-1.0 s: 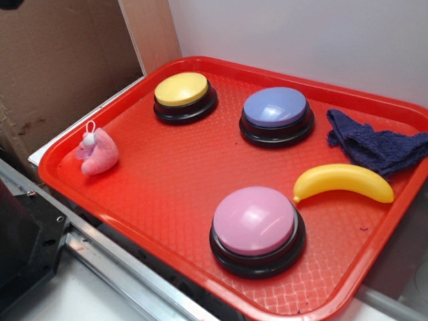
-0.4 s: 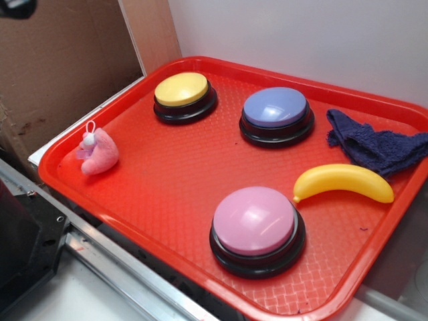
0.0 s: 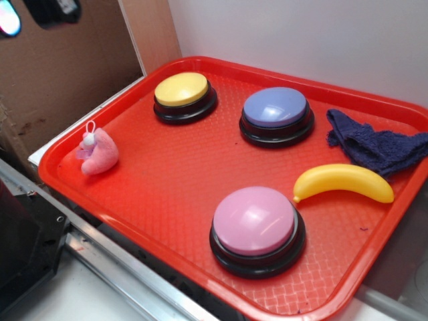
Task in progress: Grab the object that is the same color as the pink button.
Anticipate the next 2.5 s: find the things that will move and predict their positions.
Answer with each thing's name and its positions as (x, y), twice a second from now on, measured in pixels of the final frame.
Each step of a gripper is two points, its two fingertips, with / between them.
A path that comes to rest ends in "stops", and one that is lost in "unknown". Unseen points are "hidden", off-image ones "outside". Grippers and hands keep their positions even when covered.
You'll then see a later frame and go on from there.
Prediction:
pink plush toy: (98, 152) (98, 152) (98, 152) (102, 148) (102, 115) (104, 64)
robot's right gripper: (19, 33)/(67, 21) (57, 101)/(110, 77) (86, 150)/(130, 126) (98, 158)/(130, 140) (101, 118)/(127, 110) (107, 59)/(134, 56)

